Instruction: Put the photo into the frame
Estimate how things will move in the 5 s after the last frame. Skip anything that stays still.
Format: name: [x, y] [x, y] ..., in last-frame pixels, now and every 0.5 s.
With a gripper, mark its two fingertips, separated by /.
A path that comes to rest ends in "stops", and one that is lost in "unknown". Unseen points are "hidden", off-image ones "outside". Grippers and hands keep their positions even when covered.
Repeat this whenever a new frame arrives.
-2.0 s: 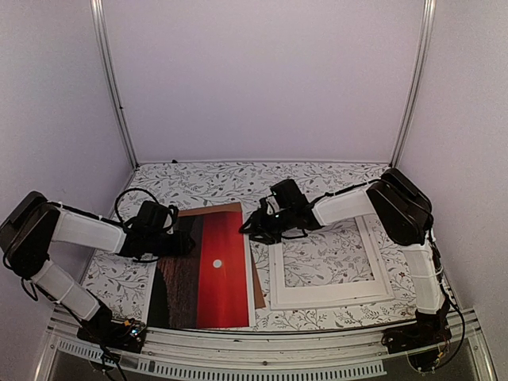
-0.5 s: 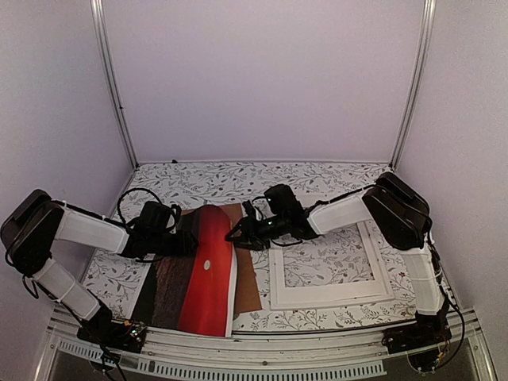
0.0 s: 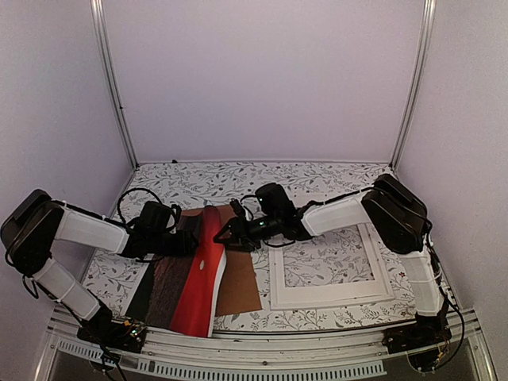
red sunset photo with white back: [186, 268] [184, 268] [188, 266] [193, 264] [208, 246] [210, 246] [207, 243] [206, 238] [217, 213] [225, 192] [237, 176]
robot's left gripper: [183, 246]/[198, 244] [183, 246]/[198, 244] [183, 246]/[198, 244] [180, 234]/[196, 233] [206, 238]/[227, 247] [236, 245]/[264, 261] [234, 250]/[250, 258] [237, 249]/[237, 249] [209, 218]/[209, 218] [203, 191]/[203, 191] [218, 164]/[218, 164]
robot's right gripper: [214, 241]/[224, 247] [207, 244]/[219, 249] [211, 248]/[219, 251] [220, 244]/[226, 247] [234, 216]/[239, 221] [236, 217]/[242, 222] [237, 215]/[243, 220] [238, 212]/[248, 220] [262, 188]/[278, 201] [283, 159]/[300, 165] [319, 148]/[339, 146]

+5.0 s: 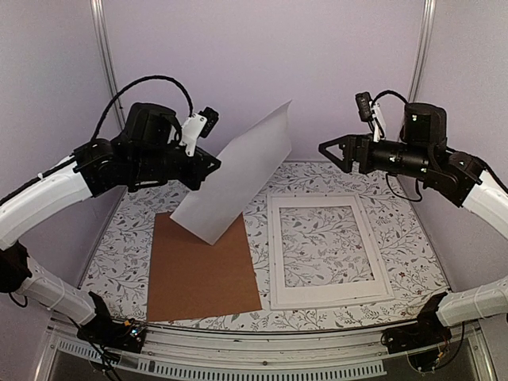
red sunset photo with white back: [237, 175] [244, 187] [245, 213] [247, 239] [248, 264] [245, 258] [240, 252] [243, 251] [249, 254] [256, 254] [269, 256]
brown backing board: [202, 260] [202, 260] [202, 260] [202, 260] [202, 260] [202, 260] [202, 260] [199, 260] [195, 261] [192, 261] [190, 261]
white picture frame: [323, 248] [323, 248] [323, 248] [323, 248] [323, 248] [323, 248] [323, 248] [313, 252] [302, 255] [299, 256] [298, 256]
robot's left gripper: [218, 164]/[218, 164] [236, 148]/[236, 148] [230, 190]/[230, 190] [214, 235]/[214, 235] [204, 249]/[204, 249] [199, 250]/[199, 250] [195, 246]/[195, 246] [196, 244]/[196, 244] [205, 246]/[205, 246] [213, 245]/[213, 245] [227, 250]/[227, 250]
robot's right gripper: [319, 148]/[339, 146] [336, 152]/[358, 159] [319, 176]/[337, 187] [312, 206]/[331, 217] [312, 215]/[333, 226] [353, 207]/[378, 216] [357, 221]/[378, 230] [353, 227]/[368, 235] [340, 234]/[355, 242] [338, 234]/[353, 242] [335, 234]/[351, 242]

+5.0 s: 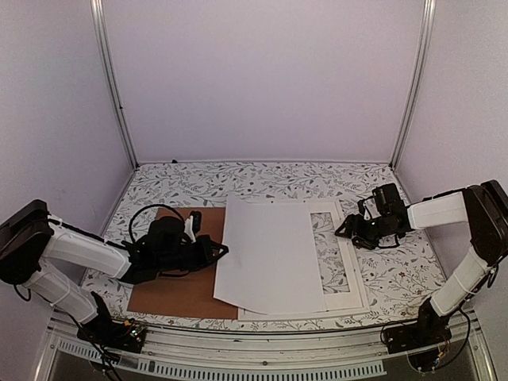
red sunset photo with white back: [269, 256] [281, 252] [292, 247] [300, 244] [302, 246] [300, 251] [294, 254] [292, 253] [292, 246] [294, 232] [312, 211]
robot's left gripper: [227, 250]/[227, 250] [258, 231]/[258, 231] [270, 214]/[270, 214] [272, 217]/[272, 217] [273, 220]/[275, 220] [263, 241]/[270, 239] [252, 253]/[260, 250] [254, 254]/[254, 254] [257, 239]/[257, 239] [275, 202]/[275, 202] [301, 180]/[301, 180]
robot's right gripper: [335, 234]/[351, 242] [334, 233]/[350, 242] [335, 232]/[352, 243] [337, 231]/[354, 242] [337, 232]/[354, 242] [337, 232]/[354, 242] [337, 231]/[354, 242] [337, 231]/[354, 242] [341, 226]/[358, 237] [356, 211]/[373, 223] [370, 206]/[387, 219]

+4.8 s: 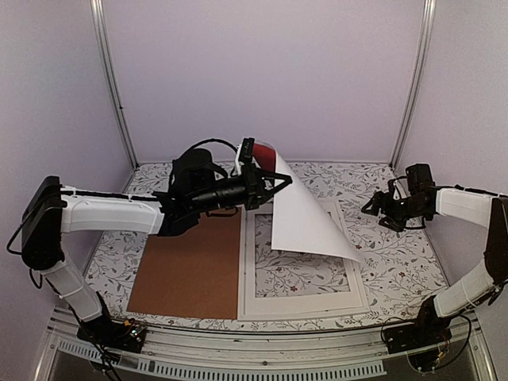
red sunset photo with white back: [304, 214] [322, 208] [339, 204] [332, 243] [319, 257] [309, 252] [303, 250] stops
robot's left gripper: [290, 180]/[290, 180] [316, 172]/[316, 172] [334, 174]/[334, 174] [304, 239]/[304, 239] [280, 249]/[280, 249] [268, 247]/[268, 247] [265, 248]/[265, 248] stops
robot's right gripper: [363, 209]/[380, 222] [375, 204]/[391, 218] [378, 201]/[395, 214] [378, 202]/[394, 216] [377, 205]/[393, 219] [376, 206]/[392, 219] [373, 213]/[389, 226] stops

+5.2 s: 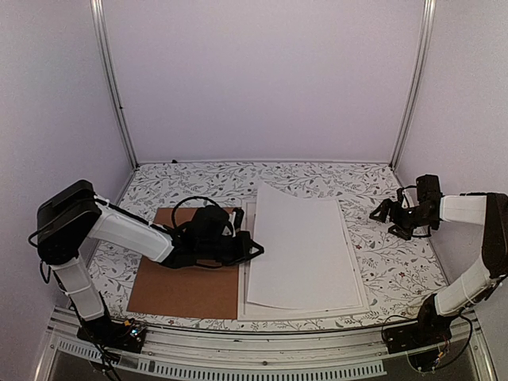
robot's left gripper: [262, 249]/[262, 249] [263, 248]/[263, 248] [262, 249]/[262, 249] [263, 253]/[263, 253] [263, 254]/[264, 253] [261, 254]/[269, 251] [255, 257]/[269, 252] [250, 255]/[265, 250] [228, 236]/[248, 234] [166, 214]/[189, 208] [147, 224]/[168, 215]
robot's right gripper: [371, 216]/[389, 230] [371, 216]/[389, 230] [371, 217]/[389, 231] [371, 217]/[389, 231] [371, 217]/[389, 231] [371, 217]/[388, 231] [370, 217]/[388, 231] [370, 217]/[388, 231] [365, 218]/[384, 230] [316, 214]/[341, 217] [260, 244]/[287, 238]

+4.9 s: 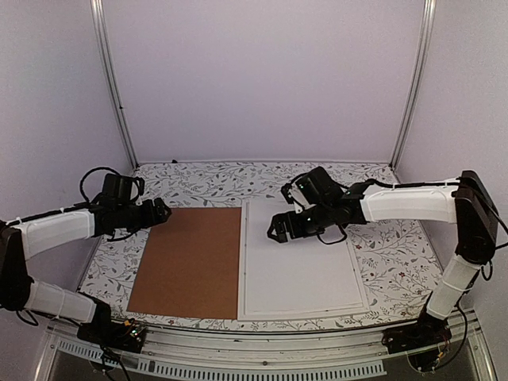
red sunset photo with white back: [298, 256] [298, 256] [298, 256] [302, 255] [316, 253] stops
white picture frame: [298, 256] [298, 256] [298, 256] [302, 256] [316, 253] stops
robot's left gripper: [149, 220]/[171, 212] [145, 234]/[165, 225] [142, 236]/[162, 226] [140, 237]/[161, 228] [141, 241]/[161, 232] [142, 249]/[162, 240] [141, 246]/[161, 235] [144, 247]/[158, 238] [155, 242]/[164, 234] [138, 244]/[155, 232] [137, 256]/[156, 245]
robot's right gripper: [269, 234]/[296, 230] [228, 258]/[255, 250] [207, 268]/[232, 259] [212, 266]/[240, 258] [226, 261]/[255, 254] [219, 258]/[247, 254] [212, 258]/[238, 258] [212, 257]/[238, 258] [212, 255]/[238, 257] stops

